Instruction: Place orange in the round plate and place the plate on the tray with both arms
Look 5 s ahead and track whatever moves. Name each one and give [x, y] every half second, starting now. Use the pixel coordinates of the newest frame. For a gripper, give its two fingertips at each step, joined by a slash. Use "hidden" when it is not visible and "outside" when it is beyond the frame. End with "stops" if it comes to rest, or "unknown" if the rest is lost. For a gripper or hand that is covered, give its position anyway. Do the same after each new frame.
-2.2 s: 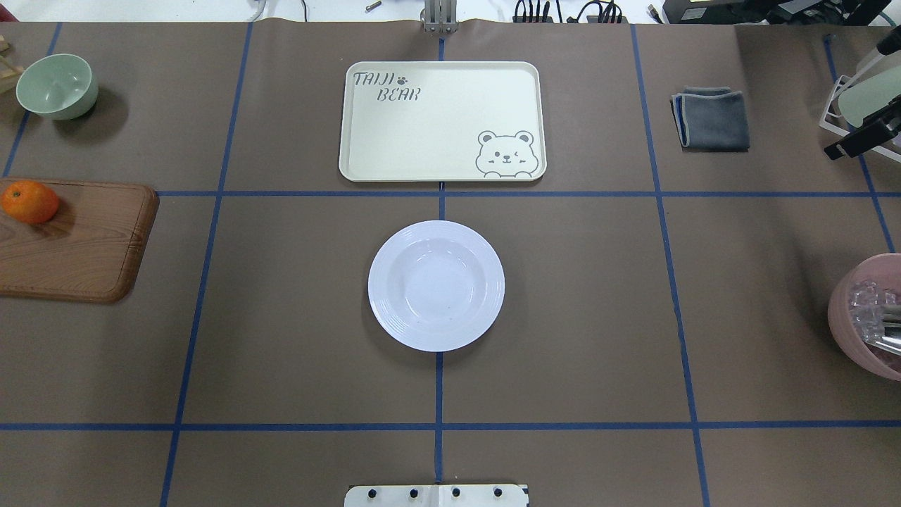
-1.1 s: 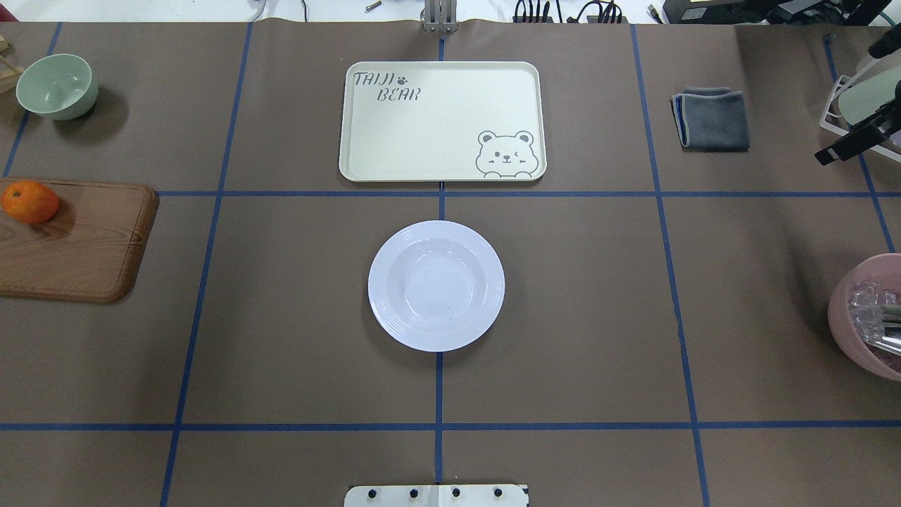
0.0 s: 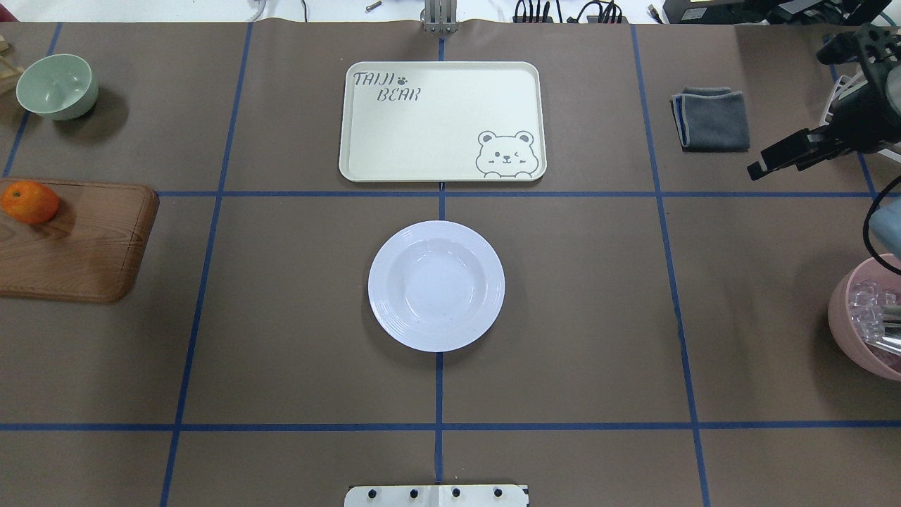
orange: [30, 201] [29, 199] [28, 197] [36, 197] [86, 161] [259, 194] [395, 241] [417, 257] [423, 266] stops
robot's left gripper: outside outside/[34, 201] [13, 191]/[55, 209] [35, 197]/[68, 210] [70, 158]/[104, 162] [250, 188]/[292, 184] [387, 245]/[430, 239] [398, 259]/[446, 254] [378, 253]/[431, 247] [302, 219]/[355, 211] [265, 198]/[318, 190]
robot's right gripper: [751, 174]/[795, 165] [668, 194]/[717, 190] [614, 195]/[665, 195] [605, 196]/[657, 197] [598, 192]/[650, 194] [602, 193]/[654, 195] [606, 197]/[658, 198] [600, 205]/[652, 207] [574, 226]/[626, 228] [516, 242]/[565, 253] [475, 256]/[512, 279]

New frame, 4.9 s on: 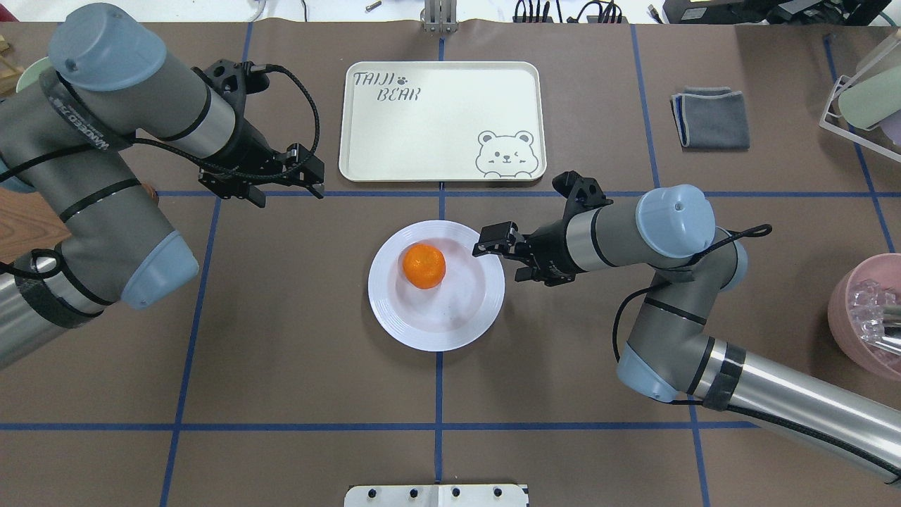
orange: [424, 265] [423, 265] [420, 263] [422, 235] [429, 178] [435, 129] [437, 109] [439, 89] [446, 94] stops
round white plate: [436, 284] [435, 284] [431, 284] [430, 256] [431, 199] [433, 150] [436, 130] [439, 110] stops
robot's left gripper: [268, 201]/[321, 193] [259, 194]/[312, 185] [247, 187]/[300, 176] [246, 186]/[299, 175] [246, 185]/[299, 174] [243, 184]/[297, 174] [241, 184]/[296, 173] [241, 184]/[296, 173] [239, 184]/[293, 174] [171, 165]/[223, 165] [7, 130]/[59, 151]
robot's right gripper: [477, 252]/[516, 275] [472, 265]/[506, 289] [465, 281]/[488, 300] [464, 286]/[468, 289] [468, 242]/[471, 246] [461, 160]/[464, 165] [460, 129]/[462, 134] [452, 116]/[467, 150] [514, 160]/[549, 196] [670, 151]/[715, 164] [843, 130]/[892, 120]

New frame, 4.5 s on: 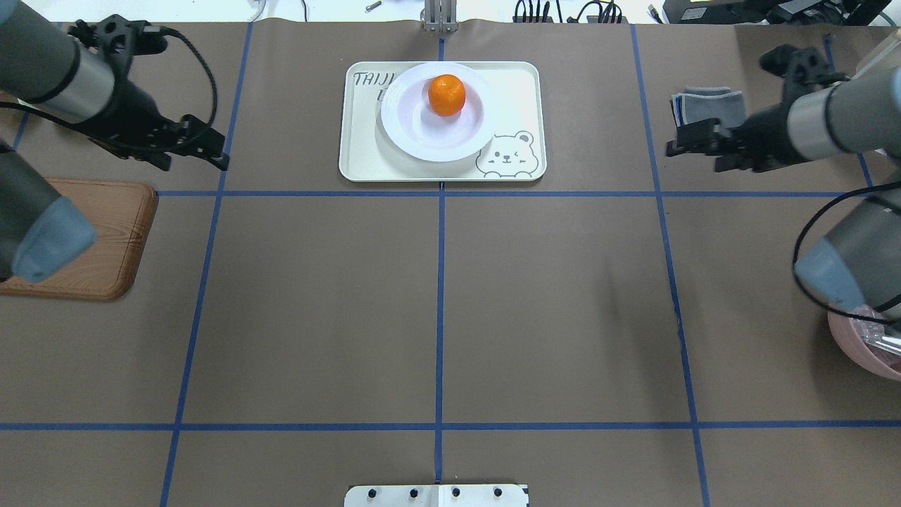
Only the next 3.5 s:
robot's left gripper: [174, 165]/[227, 165] [12, 131]/[63, 152] outside outside outside outside stops
robot's right gripper: [665, 152]/[710, 166] [839, 130]/[888, 121] outside outside stops

